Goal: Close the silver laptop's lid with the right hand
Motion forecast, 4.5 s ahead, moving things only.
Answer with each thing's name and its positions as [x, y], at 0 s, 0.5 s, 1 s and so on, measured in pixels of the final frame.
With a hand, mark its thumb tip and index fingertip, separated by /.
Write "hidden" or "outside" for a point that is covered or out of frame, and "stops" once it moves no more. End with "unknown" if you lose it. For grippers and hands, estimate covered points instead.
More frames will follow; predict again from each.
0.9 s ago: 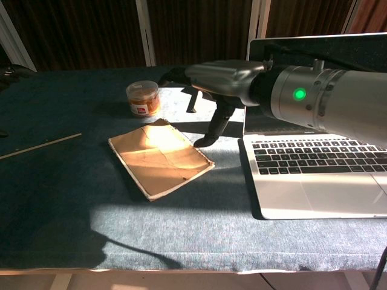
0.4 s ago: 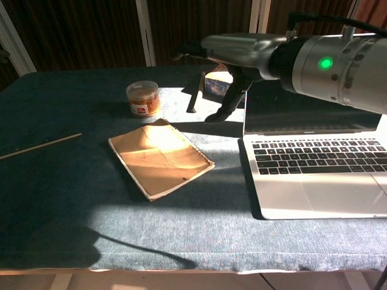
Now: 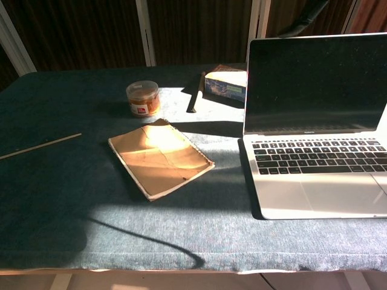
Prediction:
silver laptop: [318, 127] [318, 127] [319, 128] [320, 136] [320, 154] [320, 173] [319, 182] stops
right robot hand: [278, 37]/[257, 0] [335, 68]/[316, 25] [360, 68]/[346, 24] [380, 82]/[352, 42] [386, 124]/[347, 81] [386, 166]/[347, 119] [386, 208]/[348, 167] [386, 214]/[349, 178] [386, 190]/[354, 150] outside

